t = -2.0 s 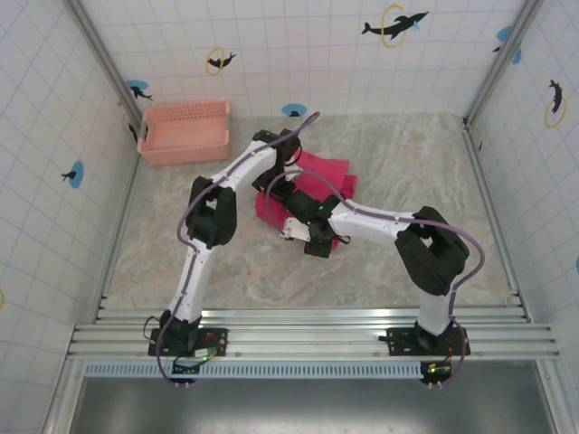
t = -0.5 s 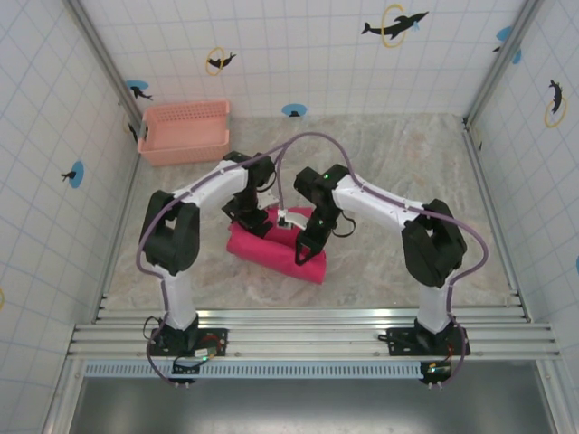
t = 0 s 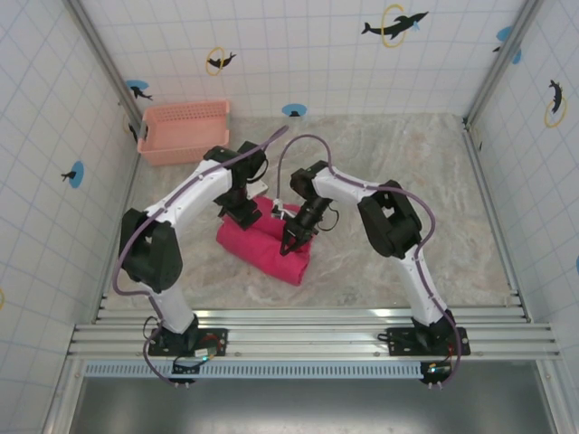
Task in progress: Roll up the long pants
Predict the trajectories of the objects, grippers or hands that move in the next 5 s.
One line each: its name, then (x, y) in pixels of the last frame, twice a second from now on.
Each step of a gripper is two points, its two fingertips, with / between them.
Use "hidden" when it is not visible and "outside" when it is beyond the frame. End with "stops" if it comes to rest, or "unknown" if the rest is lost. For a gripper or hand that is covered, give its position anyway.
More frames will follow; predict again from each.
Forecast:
magenta long pants: (266, 241) (272, 226) (275, 226) (275, 224) (275, 219) (272, 218) (266, 226) (274, 213) (285, 193) (294, 178) (296, 175)
robot's left gripper: (223, 206)/(246, 227) (224, 212)/(248, 231) (245, 206)/(269, 221) (246, 206)/(269, 221) (244, 203)/(267, 219) (244, 202)/(266, 218) (241, 204)/(264, 220) (226, 183)/(252, 200) (239, 209)/(268, 209) (261, 183)/(287, 177) (274, 174)/(296, 165)
robot's right gripper: (283, 253)/(285, 253) (283, 240)/(285, 241) (292, 237)/(300, 234) (288, 274)/(292, 254) (289, 263)/(291, 243) (291, 249)/(291, 246) (277, 259)/(279, 256) (288, 228)/(290, 228) (297, 209)/(298, 211) (297, 206)/(298, 208) (296, 203)/(297, 204)

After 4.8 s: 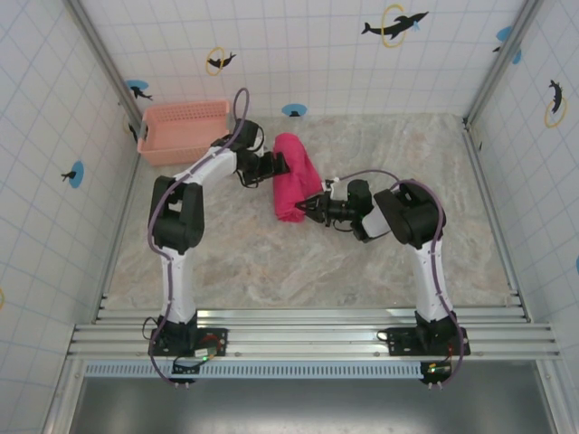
magenta long pants: (294, 178) (299, 171) (308, 171) (302, 146) (232, 78) (159, 106) (177, 115) (181, 119) (184, 123) (187, 127) (187, 127)
robot's left gripper: (264, 179)/(288, 171) (290, 172)/(307, 163) (305, 170)/(309, 168) (308, 141)/(313, 137) (229, 77)/(234, 72) (154, 106)/(158, 99) (174, 118)/(174, 111) (174, 121)/(170, 105) (172, 128)/(170, 101) (151, 141)/(173, 119) (190, 220)/(217, 221)
robot's right gripper: (297, 205)/(297, 207) (295, 199)/(295, 201) (295, 195)/(295, 197) (342, 212)/(348, 219) (347, 234)/(354, 240) (346, 234)/(353, 240) (340, 227)/(348, 232) (335, 223)/(343, 228) (332, 217)/(339, 222) (334, 188)/(352, 197) (386, 195)/(415, 197)

